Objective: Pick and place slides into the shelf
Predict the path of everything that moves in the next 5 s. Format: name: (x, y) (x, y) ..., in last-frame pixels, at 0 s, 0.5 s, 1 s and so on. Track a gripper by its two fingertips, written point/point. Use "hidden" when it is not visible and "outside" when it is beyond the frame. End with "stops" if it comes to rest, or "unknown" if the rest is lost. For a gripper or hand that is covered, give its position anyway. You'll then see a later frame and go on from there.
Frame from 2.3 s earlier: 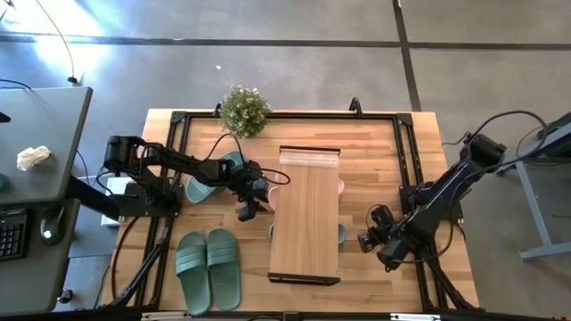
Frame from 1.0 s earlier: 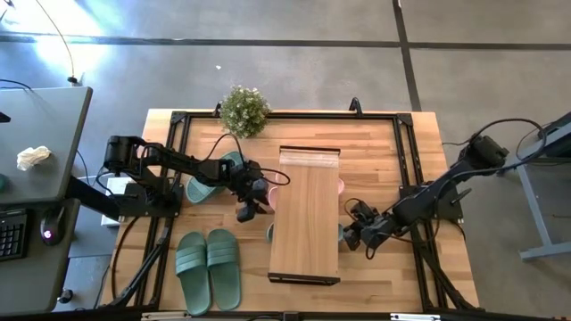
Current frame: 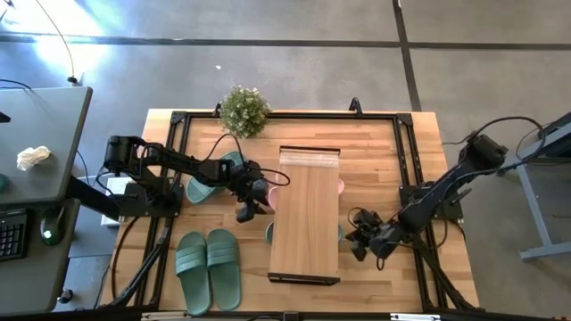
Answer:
robot's left gripper: (268, 207)/(266, 215) (268, 208)/(266, 216) (268, 209)/(266, 216) (270, 210)/(267, 218) (270, 211)/(268, 218) (268, 210)/(266, 217) (266, 195)/(264, 203) (264, 195)/(264, 195) (267, 196)/(267, 197) stops
robot's right gripper: (346, 238)/(346, 238) (345, 241)/(345, 241) (341, 237)/(341, 237) (346, 227)/(346, 227) (344, 217)/(344, 217) stops

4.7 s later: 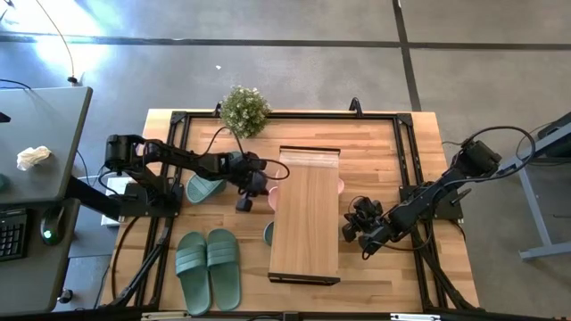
robot's left gripper: (268, 195)/(268, 196) (269, 199)/(269, 199) (269, 199)/(268, 200) (251, 212)/(251, 212) (255, 233)/(255, 233) (260, 239)/(260, 239) (266, 237)/(266, 237) (266, 231)/(266, 231) (241, 203)/(241, 203) (204, 205)/(203, 207) (193, 200)/(192, 208)
robot's right gripper: (345, 216)/(345, 216) (345, 216)/(345, 216) (345, 216)/(345, 216) (345, 217)/(345, 217) (345, 220)/(345, 220) (346, 233)/(346, 233) (345, 235)/(345, 235) (351, 232)/(351, 232) (354, 227)/(354, 227) stops

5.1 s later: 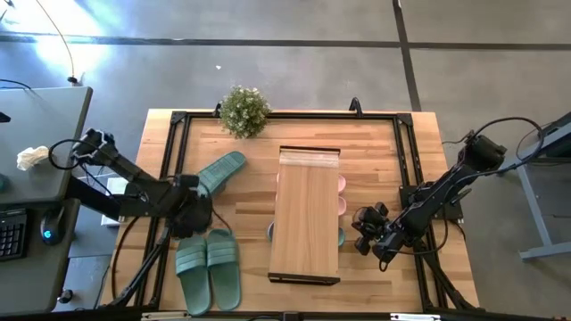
robot's left gripper: (193, 203)/(192, 210) (198, 207)/(198, 214) (202, 206)/(204, 212) (205, 204)/(206, 210) (202, 204)/(202, 210) (201, 203)/(202, 209) (194, 197)/(195, 202) (193, 197)/(194, 201) (200, 201)/(200, 201) (189, 206)/(190, 212) (197, 188)/(197, 204)
robot's right gripper: (352, 226)/(352, 226) (354, 227)/(354, 227) (355, 228)/(355, 228) (360, 233)/(360, 233) (367, 231)/(367, 230) (366, 231)/(369, 227) (366, 231)/(369, 227) (365, 228)/(367, 224) (362, 223)/(365, 219) (359, 217)/(361, 212) (357, 213)/(359, 209)

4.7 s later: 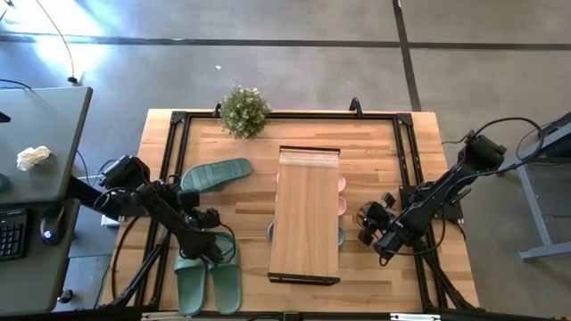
teal slide sandal: (216, 176) (216, 176) (216, 176) (216, 175) (218, 174) (226, 173) (233, 169) (239, 150) (246, 141) (256, 149) (265, 156)
robot's left gripper: (190, 201)/(191, 213) (191, 186)/(191, 202) (195, 188)/(195, 202) (198, 184)/(199, 196) (198, 184)/(199, 190) (208, 190)/(209, 192) (212, 187)/(214, 189) (217, 170)/(219, 172) (225, 148)/(227, 151) (222, 146)/(223, 149) (227, 164)/(227, 167)
robot's right gripper: (357, 214)/(359, 210) (357, 213)/(359, 209) (356, 213)/(359, 208) (356, 213)/(358, 208) (356, 213)/(359, 209) (356, 213)/(359, 209) (356, 214)/(359, 210) (356, 214)/(358, 209) (368, 193)/(372, 189) (388, 151)/(391, 146) (406, 136)/(407, 126)

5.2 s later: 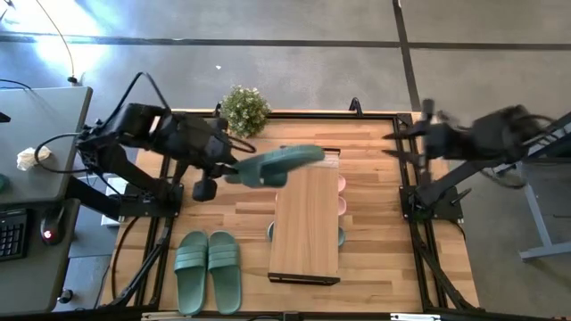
teal slide sandal: (274, 166) (278, 168) (283, 169) (285, 164) (287, 160) (288, 160) (288, 160) (302, 152) (319, 142) (361, 187) (398, 227)
robot's left gripper: (242, 168)/(242, 171) (251, 167)/(250, 170) (251, 165)/(250, 168) (252, 164)/(251, 167) (256, 159)/(255, 161) (256, 159)/(255, 161) (257, 159)/(256, 161) (257, 157)/(255, 163) (254, 149)/(251, 160) stops
robot's right gripper: (382, 149)/(383, 138) (344, 156)/(344, 145) (335, 159)/(333, 149) (331, 169)/(329, 160) (341, 165)/(340, 152) (333, 164)/(333, 144) (321, 167)/(322, 147) (322, 151)/(323, 148) (348, 138)/(350, 136) (390, 159)/(391, 158) (426, 210)/(427, 210)

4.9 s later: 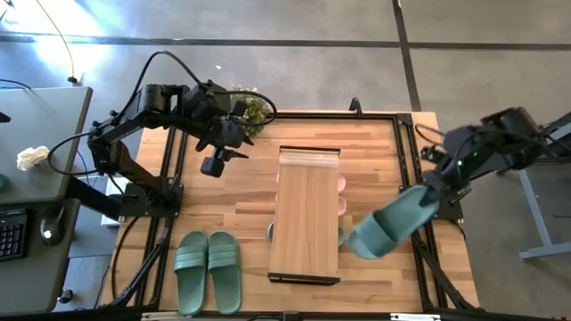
teal slide sandal: (393, 223) (396, 241) (374, 256) (360, 257) (351, 262) (348, 262) (344, 262) (342, 262) (340, 262) (332, 264) (324, 269)
robot's left gripper: (253, 147)/(248, 158) (253, 149)/(248, 160) (253, 149)/(248, 160) (253, 154)/(248, 164) (239, 186)/(234, 194) (248, 220)/(243, 228) (251, 257)/(245, 265) (263, 265)/(258, 274) (269, 273)/(263, 282) stops
robot's right gripper: (422, 205)/(423, 204) (417, 232)/(418, 232) (397, 244)/(398, 244) (382, 249)/(383, 249) (374, 258)/(375, 258) (372, 258)/(374, 257) (368, 258)/(369, 258) (366, 258)/(367, 258) (365, 258)/(366, 258) (357, 262)/(359, 262) (349, 270)/(351, 271)

